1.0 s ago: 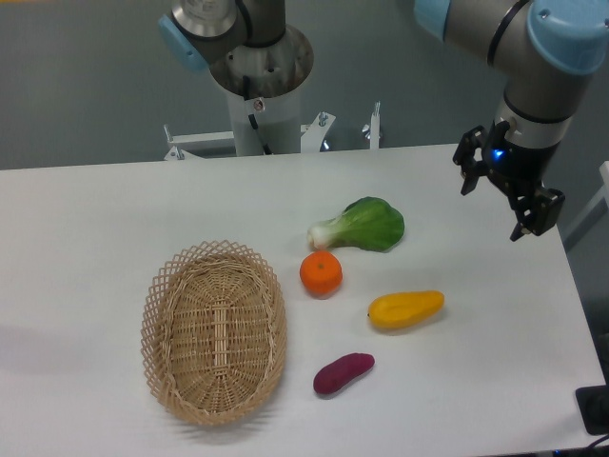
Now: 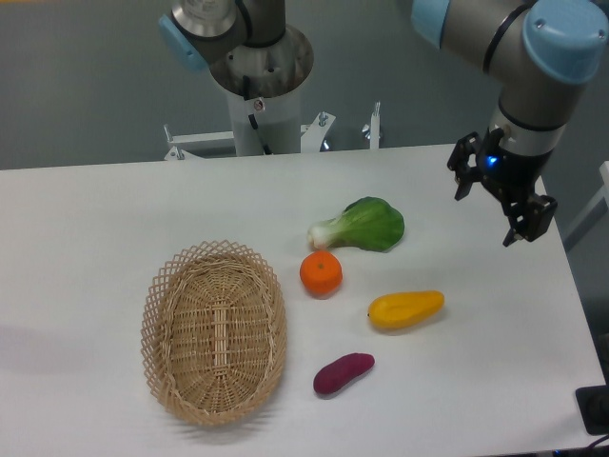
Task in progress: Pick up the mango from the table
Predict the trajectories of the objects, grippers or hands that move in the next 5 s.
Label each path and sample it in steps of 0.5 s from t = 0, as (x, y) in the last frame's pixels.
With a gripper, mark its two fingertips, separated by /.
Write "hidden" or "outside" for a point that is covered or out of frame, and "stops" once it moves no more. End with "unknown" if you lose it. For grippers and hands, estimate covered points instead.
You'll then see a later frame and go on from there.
yellow mango: (405, 309) (405, 309) (405, 309) (405, 309) (405, 309) (407, 310) (413, 311) (425, 311) (449, 291) (469, 267) (484, 243)
gripper: (508, 240)/(463, 198) (479, 277)/(441, 233) (434, 318)/(403, 275) (425, 316)/(396, 275) (420, 323)/(392, 284) (411, 326)/(385, 288) (410, 321)/(396, 303) (430, 323)/(413, 304) (452, 310)/(428, 290) (488, 270)/(461, 251) (495, 253)/(470, 234)

